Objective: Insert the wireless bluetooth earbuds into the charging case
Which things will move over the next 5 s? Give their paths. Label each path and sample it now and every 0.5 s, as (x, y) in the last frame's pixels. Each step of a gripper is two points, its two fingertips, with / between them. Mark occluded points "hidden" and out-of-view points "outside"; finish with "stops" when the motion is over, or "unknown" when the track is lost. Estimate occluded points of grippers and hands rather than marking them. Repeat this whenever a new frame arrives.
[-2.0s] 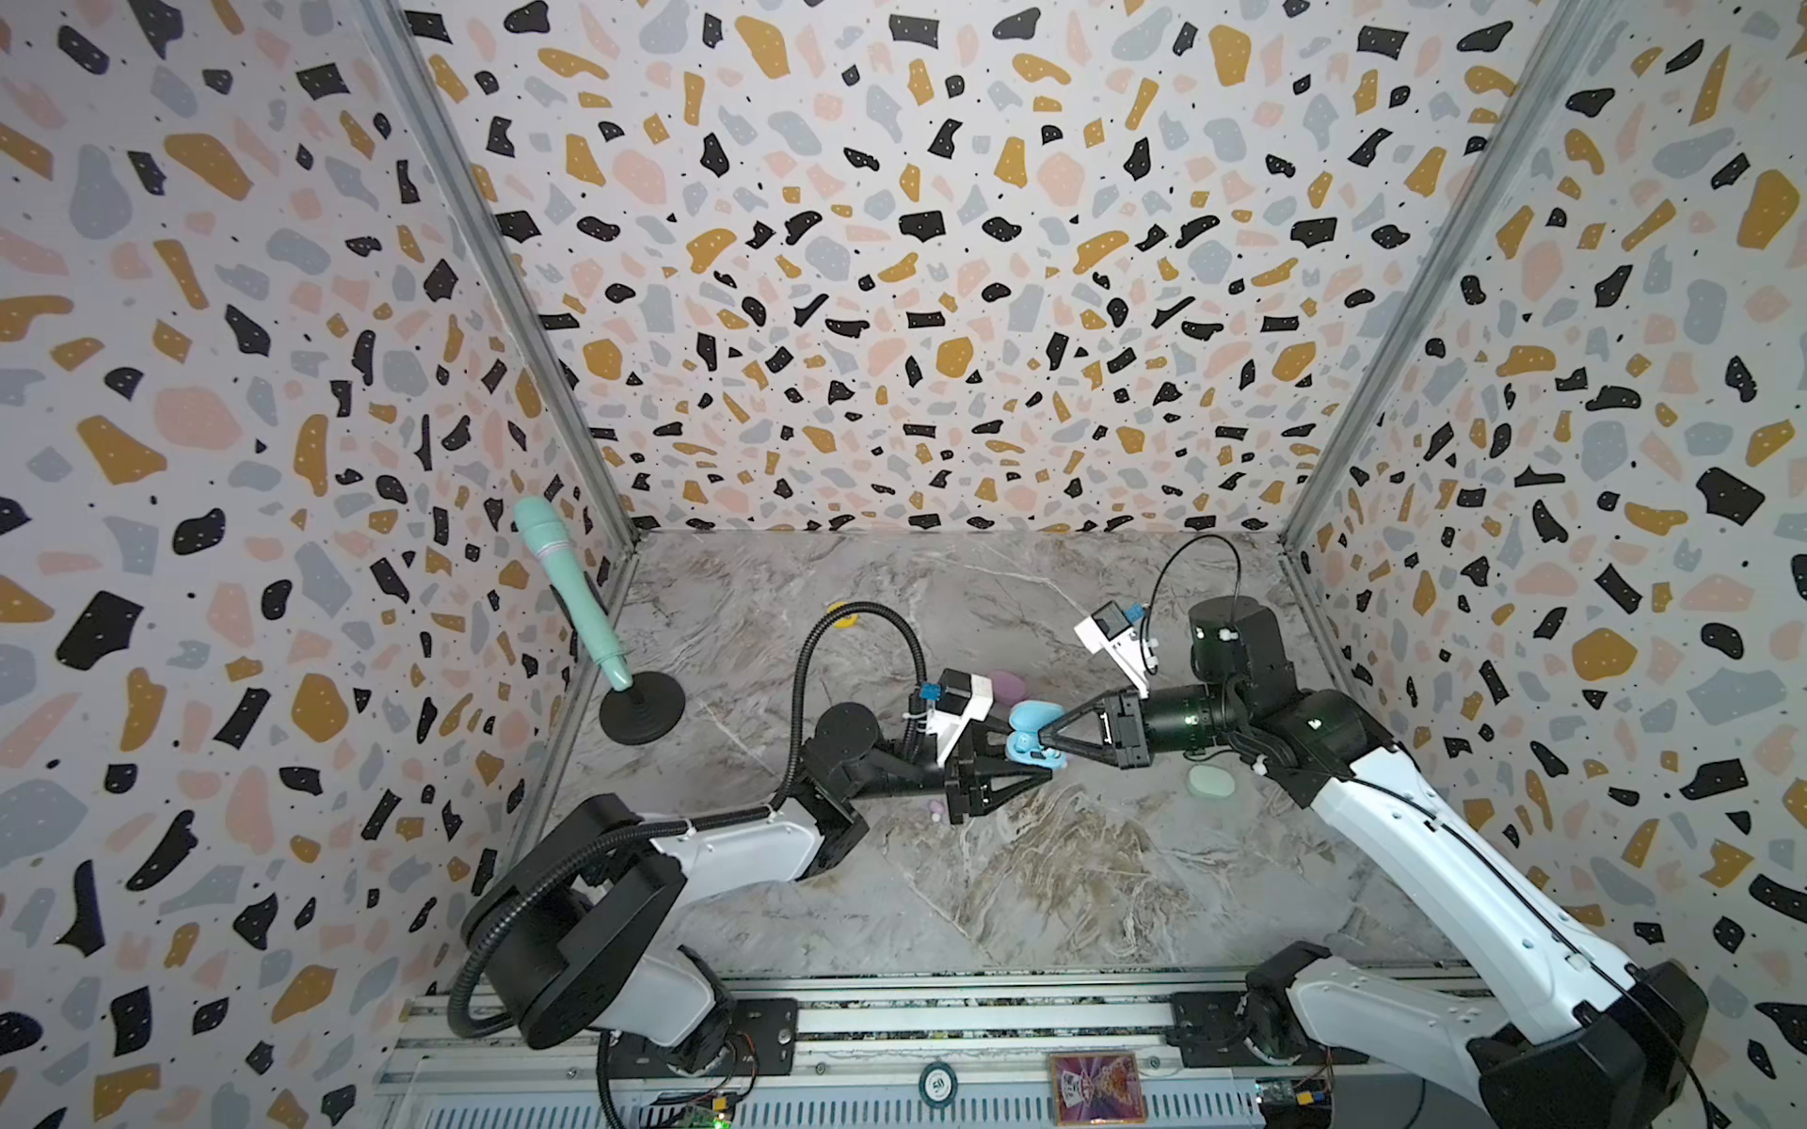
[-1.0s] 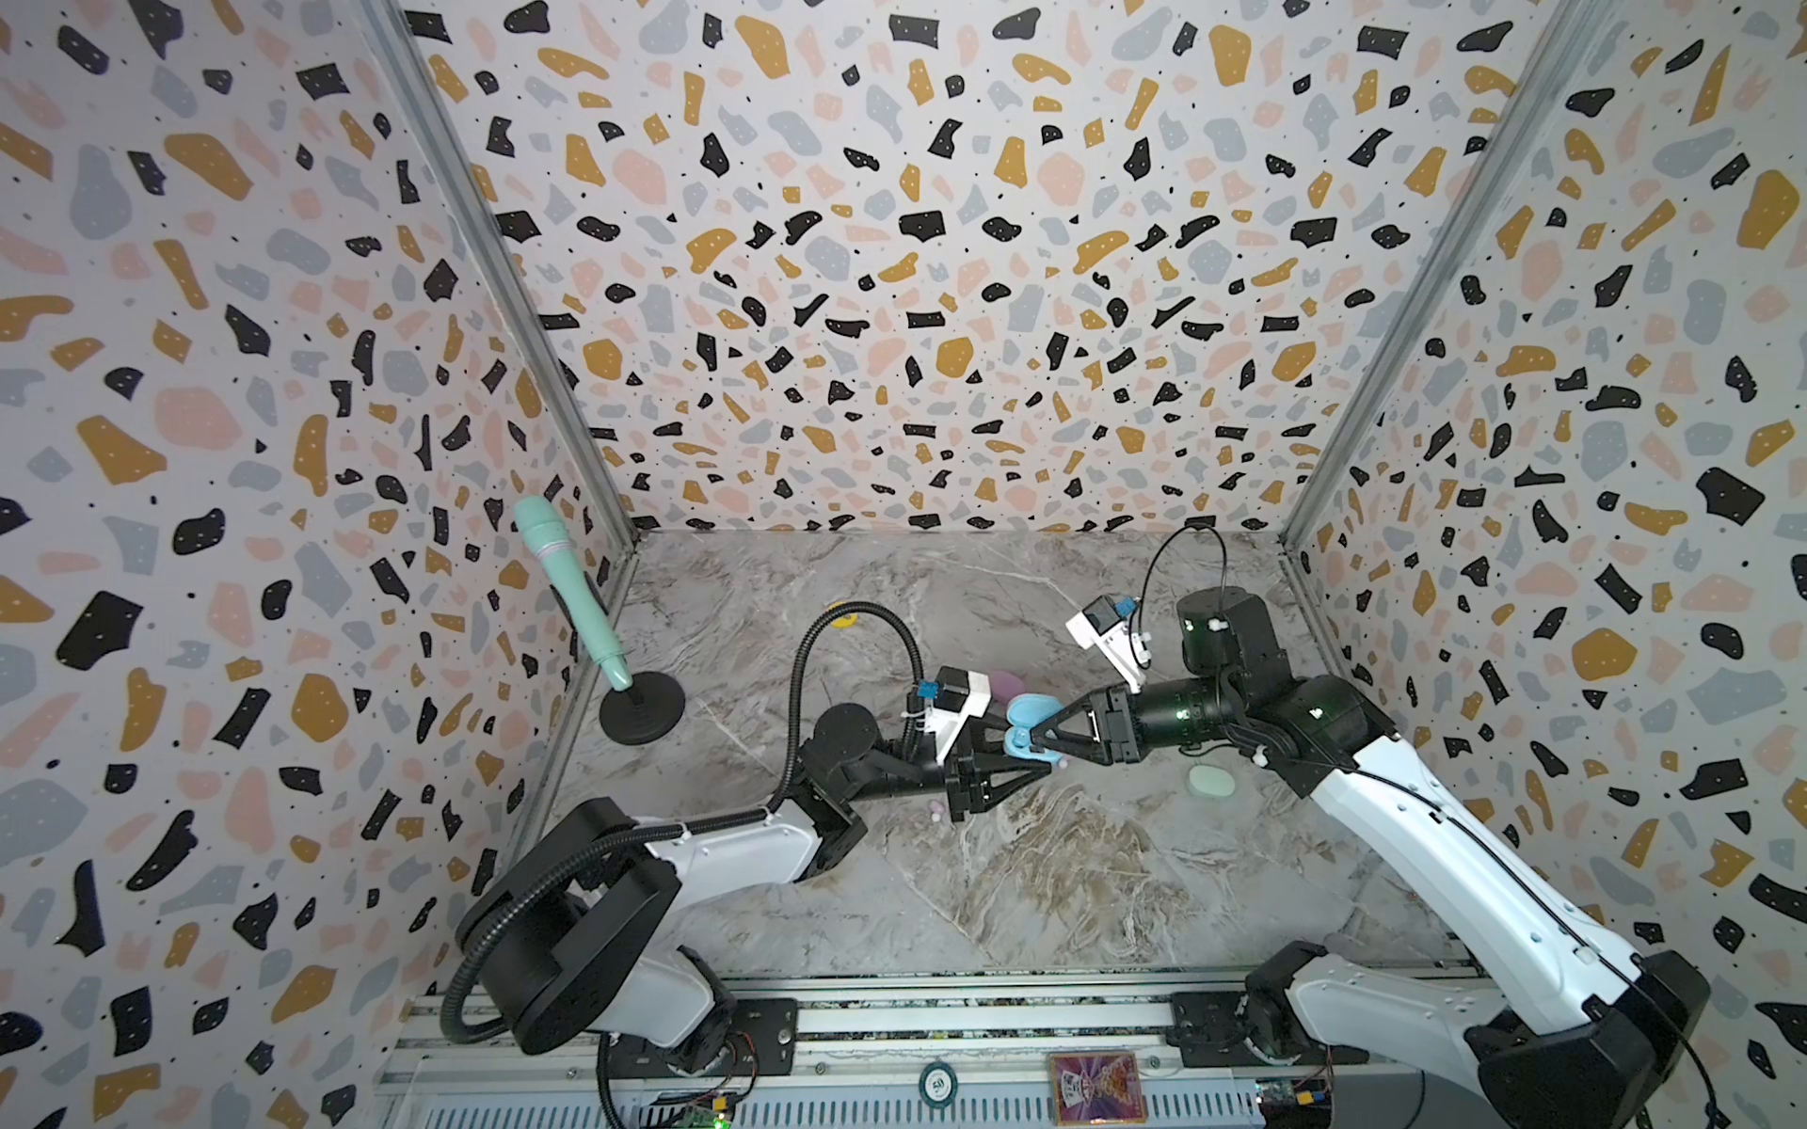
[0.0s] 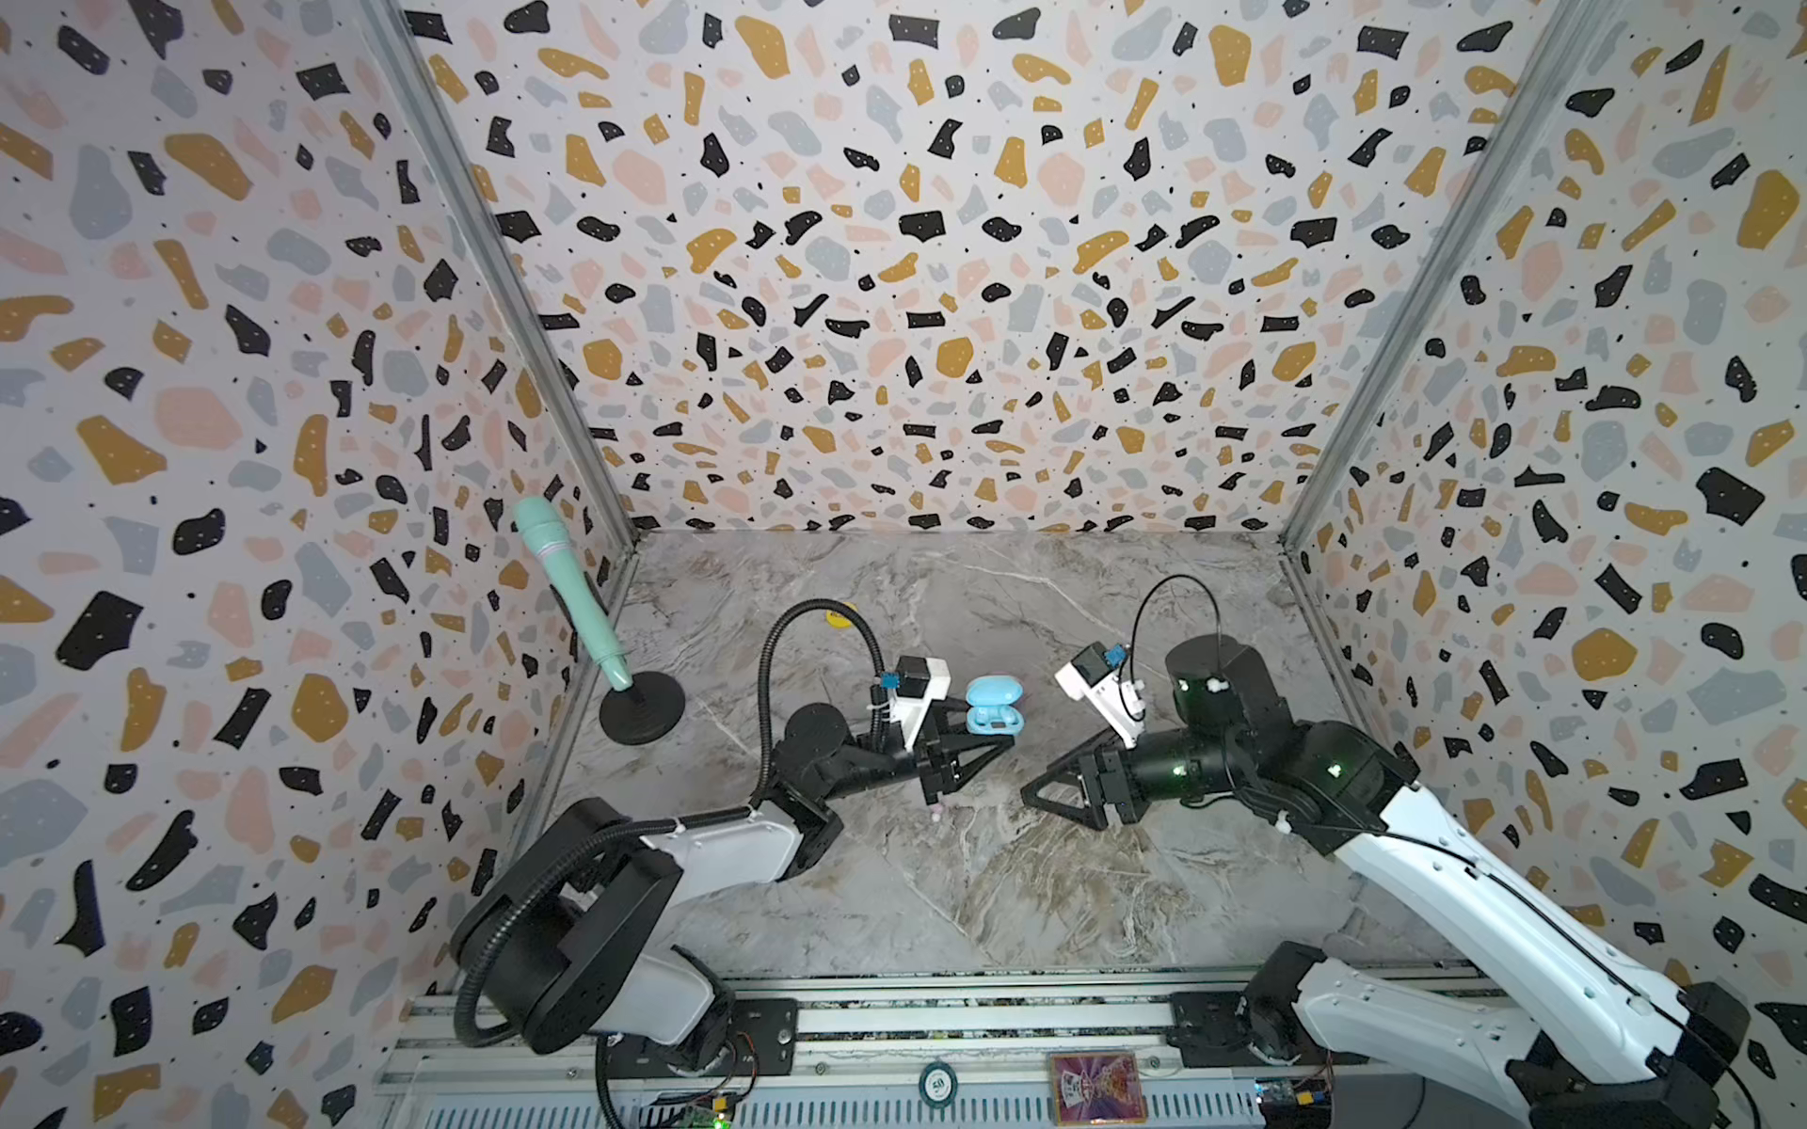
blue charging case: (994, 706) (926, 669) (894, 671) (876, 675) stops
robot's left gripper: (1002, 713)/(1012, 740) (933, 674)/(950, 697) (888, 667)/(910, 686) (879, 682)/(900, 700) stops
robot's right gripper: (1024, 793)/(1048, 773) (996, 813)/(1033, 797) (953, 766)/(991, 757) (908, 717)/(950, 708) (914, 722)/(946, 712) (966, 753)/(998, 743) (951, 735)/(985, 728) (935, 720)/(966, 711) (986, 746)/(1016, 736) (989, 757)/(1031, 751) (965, 752)/(1005, 752)

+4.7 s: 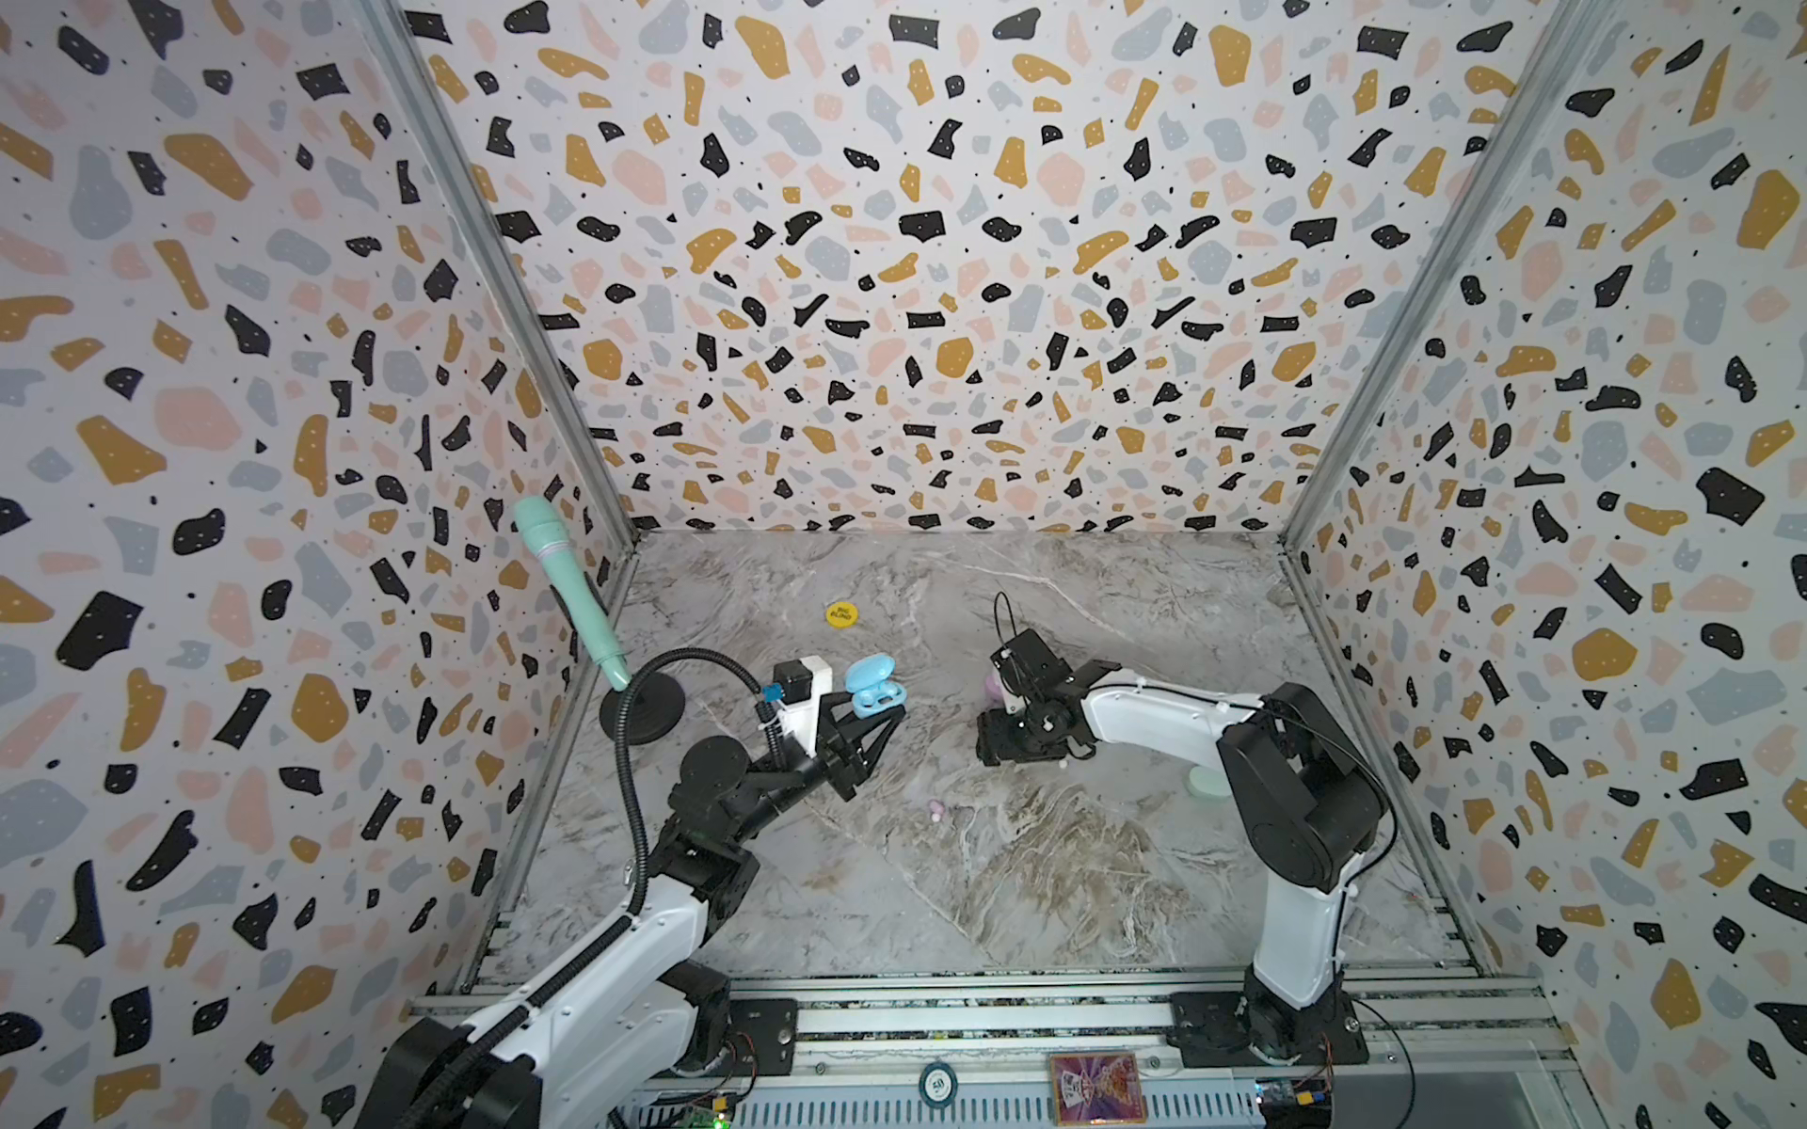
robot's right gripper: (977, 753)/(1019, 751) (958, 751)/(997, 752) (935, 751)/(974, 751) (935, 723)/(967, 722) (929, 736)/(960, 733) (921, 750)/(955, 747) (911, 749)/(944, 747) (900, 748)/(933, 746) (895, 739)/(928, 737) (916, 734)/(950, 732) (929, 733)/(959, 730)

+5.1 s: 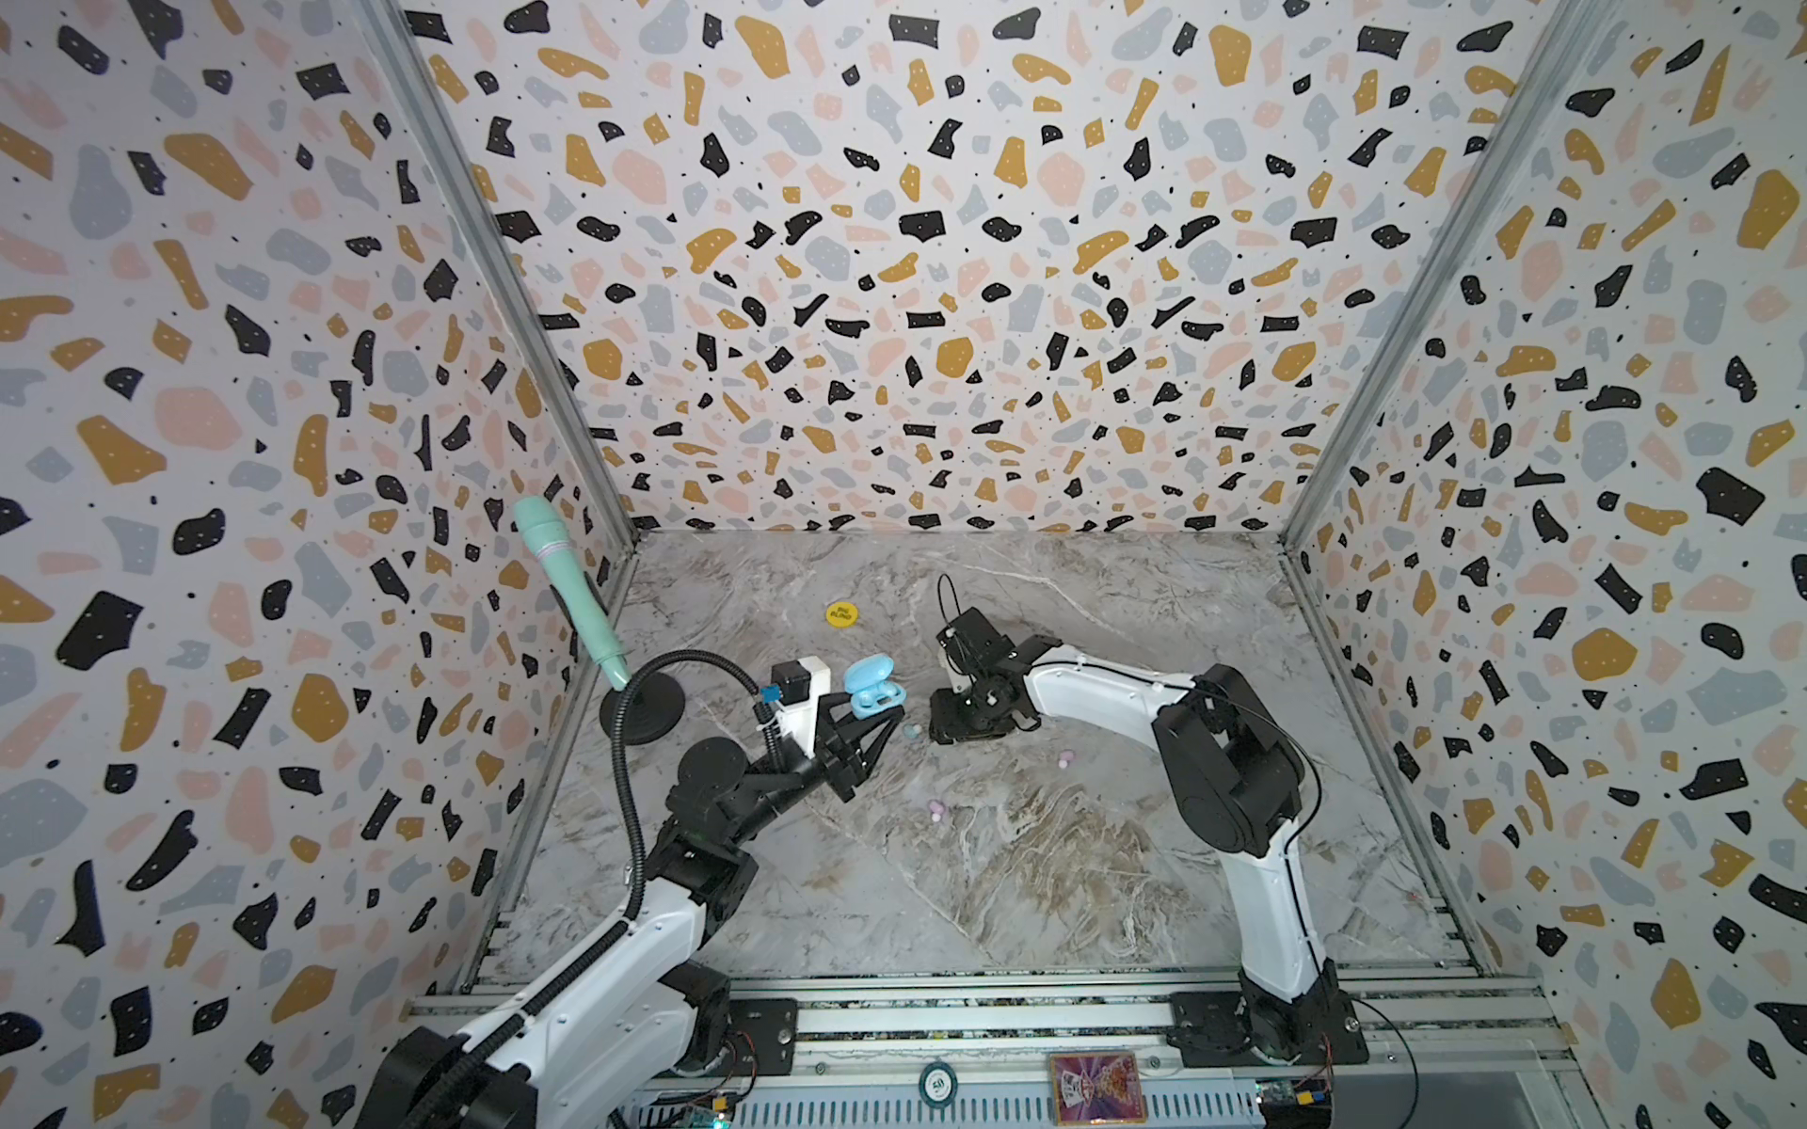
robot's right gripper: (930, 733)/(961, 730) (926, 731)/(955, 728) (909, 717)/(934, 714) (914, 716)/(930, 714) (908, 722)/(922, 720) (898, 726)/(912, 723) (901, 737)/(914, 734) (912, 739)/(928, 737) (921, 734)/(936, 732) (916, 722)/(934, 721) (907, 701)/(921, 700)

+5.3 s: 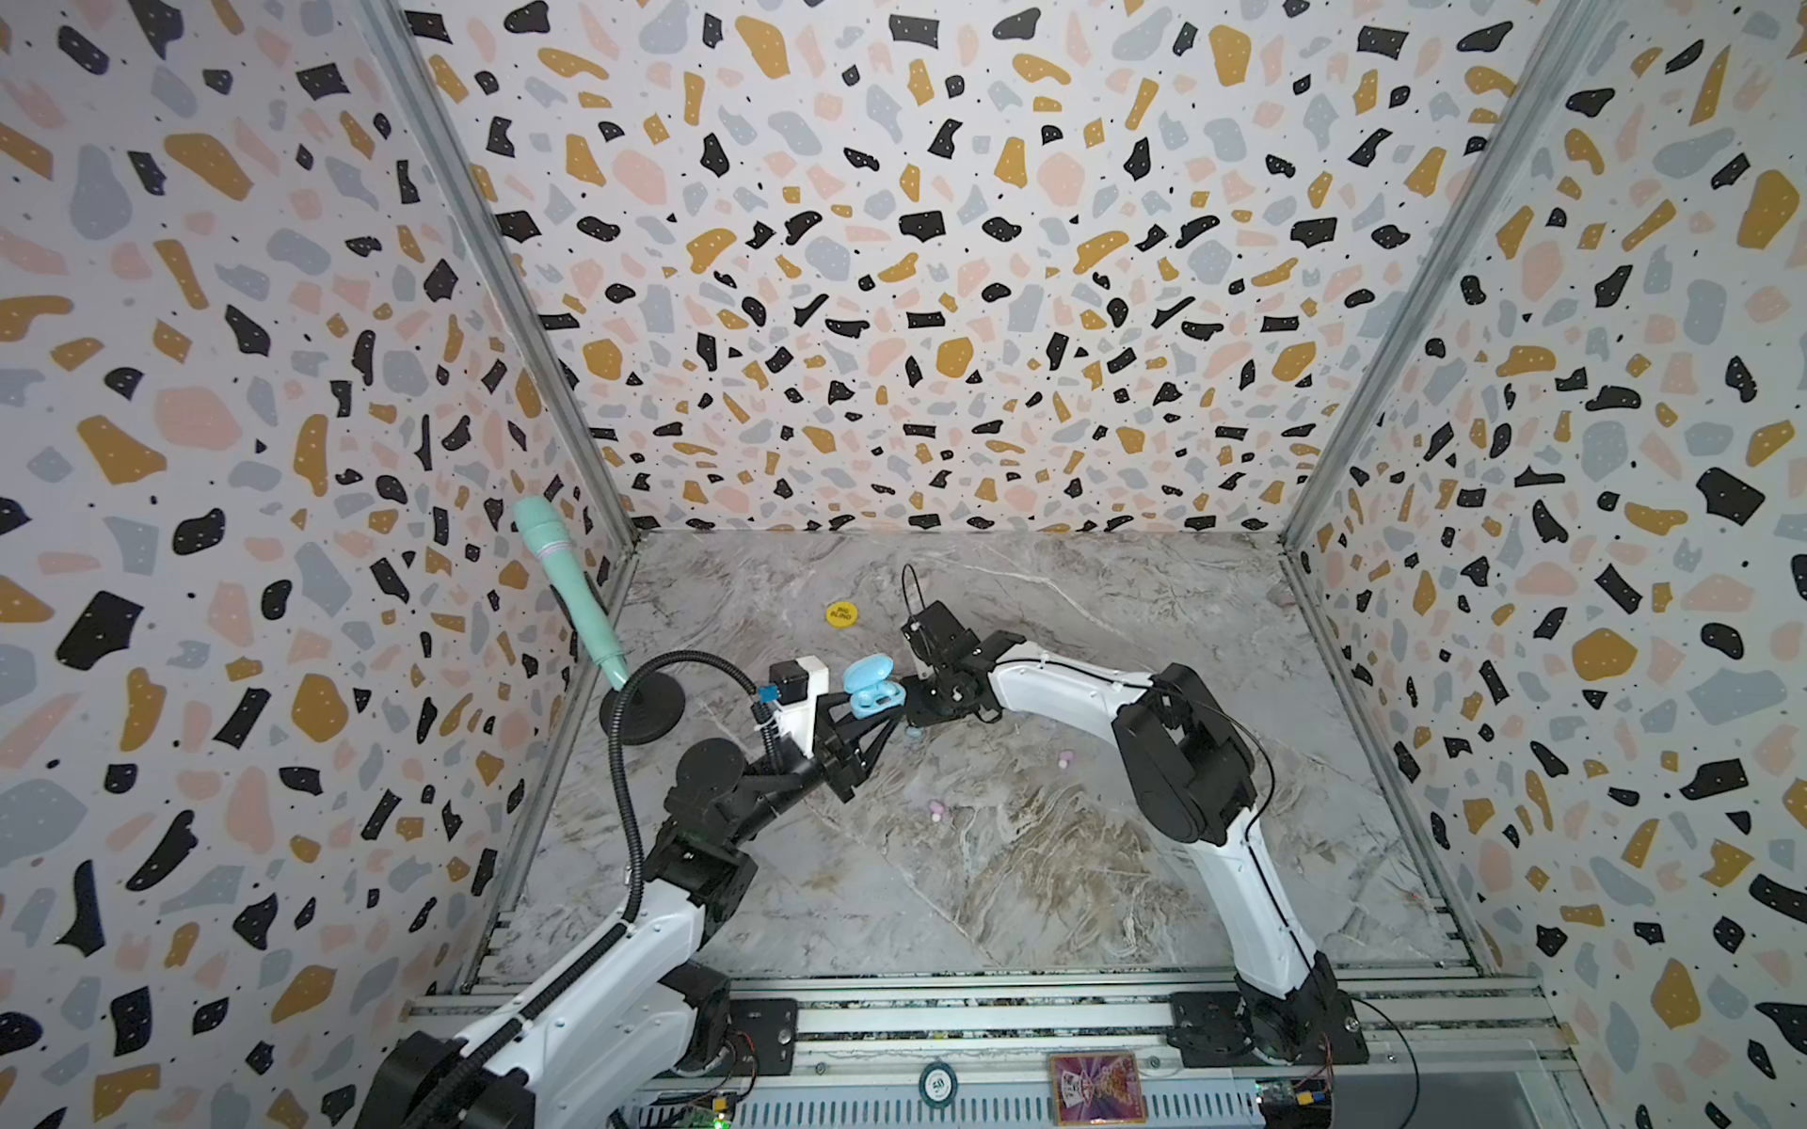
blue charging case: (872, 683) (872, 686) (872, 686) (864, 683) (853, 683) (844, 683) (844, 683) (850, 685) (871, 682) (929, 686) (985, 683)
robot's left gripper: (878, 690)/(899, 708) (879, 691)/(900, 710) (880, 692)/(900, 711) (869, 690)/(891, 706) (854, 696)/(879, 706) (850, 694)/(875, 704) (849, 693)/(874, 703) (851, 694)/(876, 704) (872, 690)/(894, 704) (952, 694)/(971, 717) (992, 688)/(1008, 716)
robot's right gripper: (908, 711)/(921, 709) (916, 718)/(927, 715) (924, 728)/(936, 726) (925, 719)/(947, 717) (896, 704)/(919, 701) (901, 723)/(921, 720) (906, 732)/(921, 730) (910, 730)/(919, 729) (954, 725)/(963, 724) (1020, 694)/(1027, 695) (1021, 691)/(1026, 691)

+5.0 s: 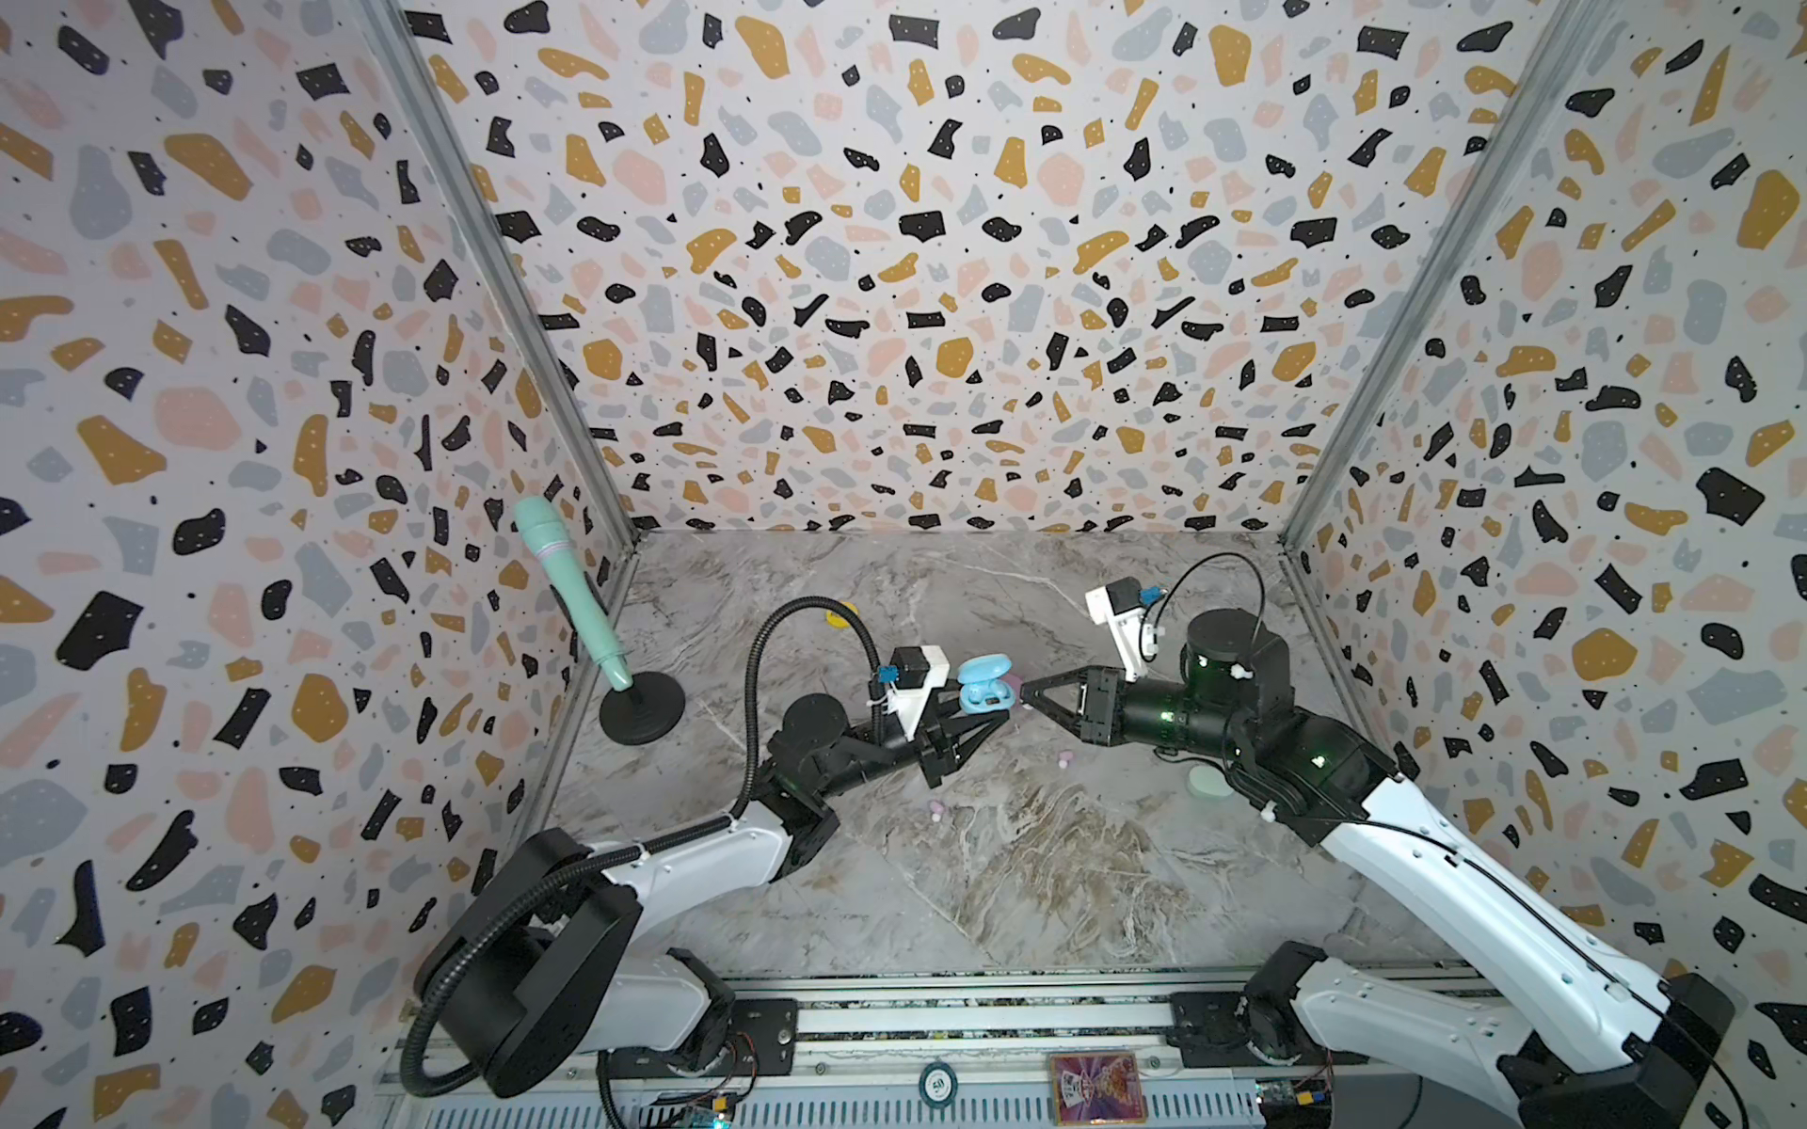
robot's left gripper: (992, 688)/(1008, 716) (1003, 691)/(1017, 721) (1005, 692)/(1019, 723) (1004, 693)/(1018, 724) (1003, 695)/(1017, 726) (999, 689)/(1015, 720) (999, 692)/(1015, 723) (997, 691)/(1013, 722) (996, 694)/(1012, 724) (996, 693)/(1012, 724) (962, 668)/(1009, 732)
robot's right gripper: (1021, 691)/(1026, 691) (997, 691)/(1001, 691) (981, 694)/(986, 694) (980, 694)/(987, 694) (985, 695)/(998, 696) (1003, 681)/(1021, 681) (977, 633)/(1002, 632) (991, 695)/(1015, 690) (974, 698)/(1021, 691) (961, 715)/(1005, 703) (1006, 705)/(1048, 698)

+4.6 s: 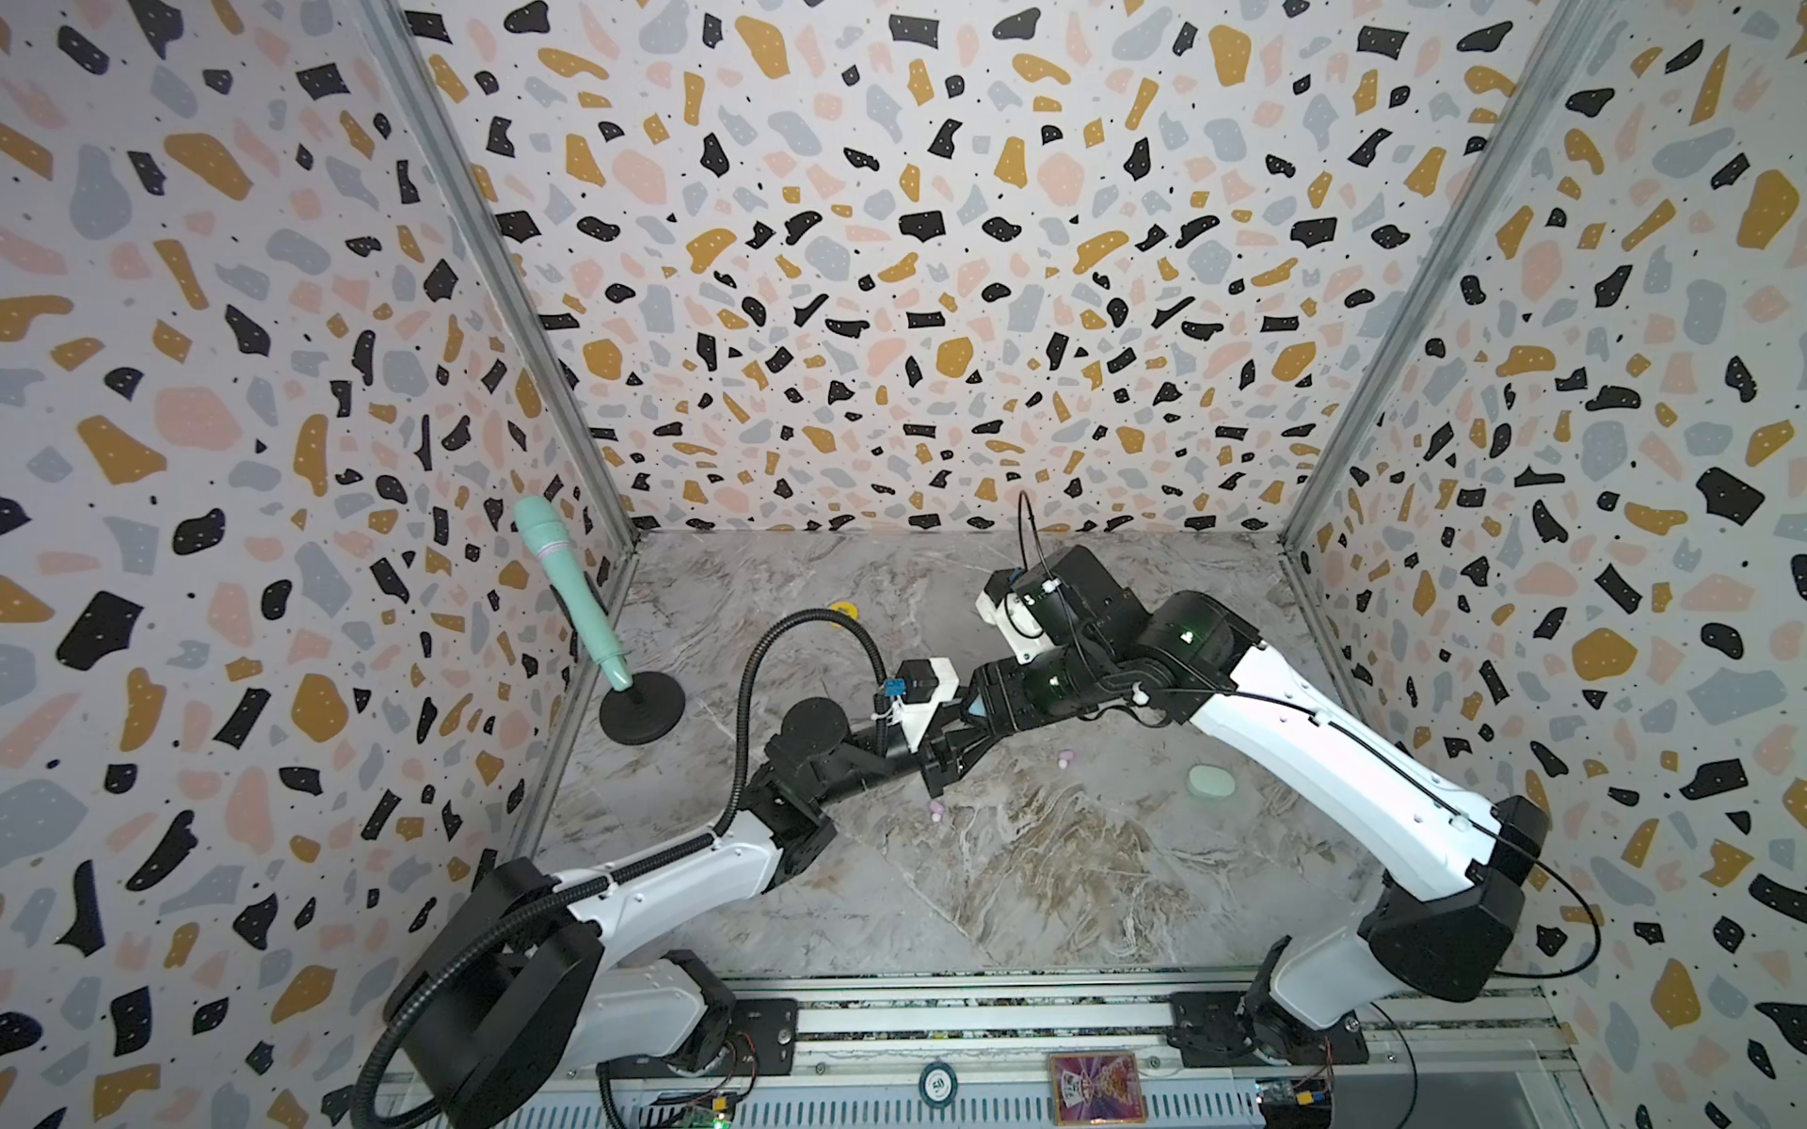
blue charging case: (980, 708) hidden hidden hidden hidden (1143, 751) stops
robot's left gripper: (997, 694)/(1013, 724) (938, 669)/(992, 725) (845, 701)/(918, 722) (833, 710)/(907, 726) (820, 709)/(895, 721) (817, 708)/(892, 718) (824, 711)/(898, 723) stops
robot's right gripper: (962, 714)/(1004, 703) (1040, 703)/(1083, 700) (1108, 722)/(1150, 722) (1110, 739)/(1150, 741) (1117, 752)/(1167, 754) (1075, 699)/(1136, 700) (984, 671)/(1033, 665) (953, 683)/(997, 668) (943, 706)/(987, 686) (968, 694)/(1023, 673) (975, 703)/(1022, 687)

